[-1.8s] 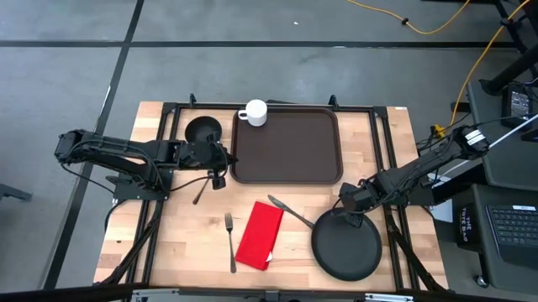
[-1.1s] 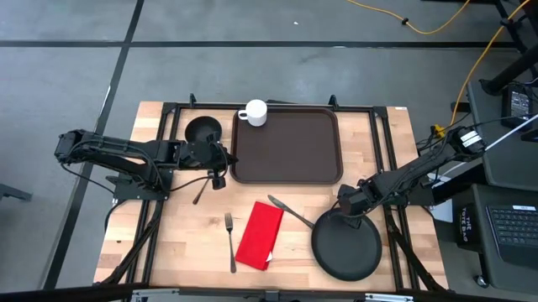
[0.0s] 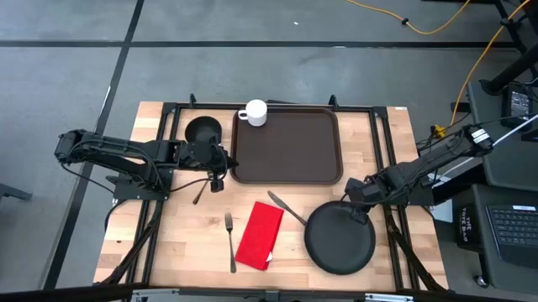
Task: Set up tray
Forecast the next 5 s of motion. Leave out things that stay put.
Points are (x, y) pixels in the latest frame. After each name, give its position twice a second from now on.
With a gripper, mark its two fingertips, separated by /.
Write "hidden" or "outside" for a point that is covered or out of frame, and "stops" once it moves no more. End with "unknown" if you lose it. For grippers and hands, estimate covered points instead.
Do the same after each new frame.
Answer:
black plate: (340, 237) (334, 230) (331, 228) (331, 227) (325, 221) (318, 205) (312, 193) (308, 188) (305, 187) stops
robot's left gripper: (239, 164)/(239, 165) (248, 168)/(248, 168) (265, 181)/(264, 182) (269, 180)/(267, 188) (273, 187)/(271, 200) (282, 196)/(278, 206) (287, 205)/(281, 214) (286, 208)/(280, 217) (283, 207)/(277, 216) (281, 201)/(276, 209) (278, 204)/(277, 206)
robot's right gripper: (355, 208)/(355, 208) (351, 203)/(351, 203) (350, 201)/(350, 201) (350, 201)/(350, 201) (346, 197)/(346, 197) (342, 184)/(343, 184) (336, 171)/(336, 170) (331, 169)/(331, 169) (329, 165)/(329, 165) stops

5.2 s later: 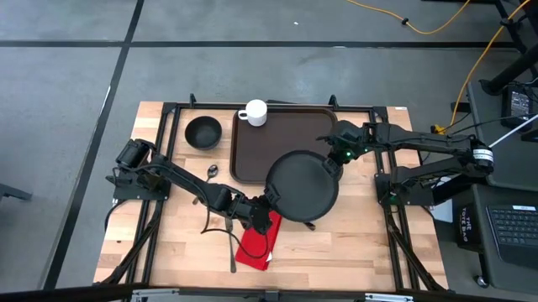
black plate: (302, 186) (298, 182) (293, 185) (288, 176) (279, 166) (271, 156) (266, 152) stops
robot's left gripper: (277, 205)/(276, 205) (274, 206)/(274, 206) (272, 208)/(272, 208) (268, 203)/(268, 203) (261, 185)/(260, 185) (261, 172)/(261, 172) (262, 175)/(262, 176) (261, 178)/(261, 178) (261, 180)/(261, 181) stops
robot's right gripper: (323, 163)/(325, 162) (319, 159)/(321, 155) (315, 143)/(317, 139) (314, 142)/(316, 138) (300, 154)/(301, 148) (300, 159)/(301, 154) (297, 157)/(298, 152) stops

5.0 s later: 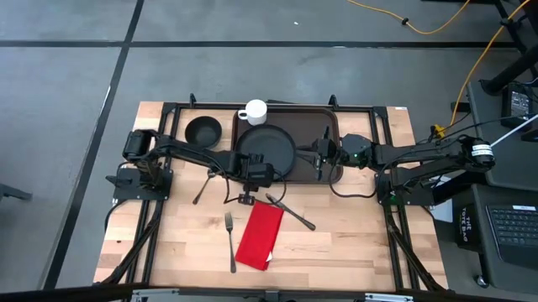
robot's left gripper: (260, 180)/(259, 183) (243, 166)/(243, 170) (221, 149)/(222, 153) (213, 144)/(216, 147) (212, 139)/(215, 142) (212, 139)/(215, 143) (211, 142)/(217, 148) (210, 144)/(215, 150) (210, 144)/(214, 151) (211, 146)/(211, 146) (214, 149)/(214, 149)

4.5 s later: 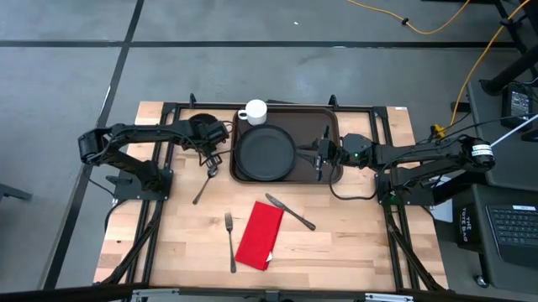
black bowl: (203, 130) (214, 133) (224, 136) (250, 141) (266, 138) (265, 139) stops
robot's left gripper: (211, 146)/(211, 146) (214, 149)/(214, 149) (229, 157)/(229, 158) (254, 165)/(254, 165) (262, 157)/(262, 158) (263, 156)/(263, 156) (265, 157)/(265, 158) (261, 159)/(261, 160) (260, 159)/(260, 161) (264, 158)/(264, 160) (260, 153)/(259, 156)
robot's right gripper: (295, 153)/(296, 148) (295, 153)/(296, 148) (295, 153)/(296, 148) (299, 150)/(300, 145) (299, 150)/(300, 145) (300, 153)/(301, 147) (307, 154)/(308, 149) stops

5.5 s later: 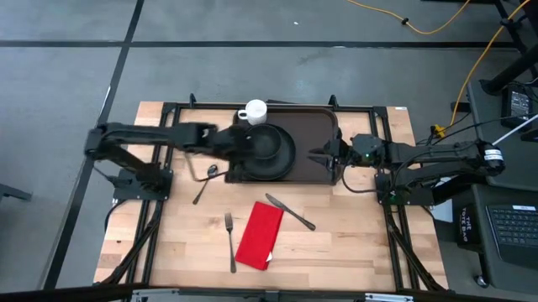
robot's left gripper: (251, 158)/(251, 158) (235, 171)/(235, 172) (231, 176)/(231, 177) (242, 197)/(242, 197) (243, 230)/(243, 230) (247, 239)/(247, 240) (246, 232)/(248, 238) (239, 233)/(245, 242) (238, 235)/(245, 242) (239, 247)/(246, 253) (236, 250)/(244, 256)
robot's right gripper: (308, 158)/(308, 153) (301, 161)/(302, 156) (293, 165)/(294, 160) (293, 171)/(293, 169) (293, 183)/(293, 183) (297, 196)/(297, 195) (298, 200)/(298, 200) stops

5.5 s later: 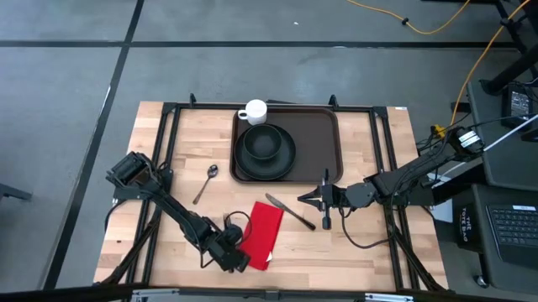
red napkin: (260, 236) (260, 235) (261, 235) (262, 235) (264, 237) (266, 238) (269, 238) (270, 235) (273, 227) (276, 217) (279, 210)
robot's left gripper: (236, 257)/(244, 263) (236, 257)/(244, 263) (239, 255)/(246, 261) (242, 253)/(245, 256) (243, 254)/(243, 255) (250, 260)/(250, 260) (264, 260)/(264, 260) (269, 250)/(269, 250) (277, 234)/(277, 234) (285, 221)/(285, 221) (286, 218)/(286, 218)
robot's right gripper: (298, 201)/(298, 199) (298, 201)/(298, 199) (298, 201)/(298, 199) (298, 201)/(298, 199) (298, 201)/(298, 199) (298, 201)/(298, 199) (298, 201)/(298, 199) (301, 215)/(300, 214) (308, 222)/(308, 221) (303, 225)/(303, 224) (302, 236)/(301, 230)

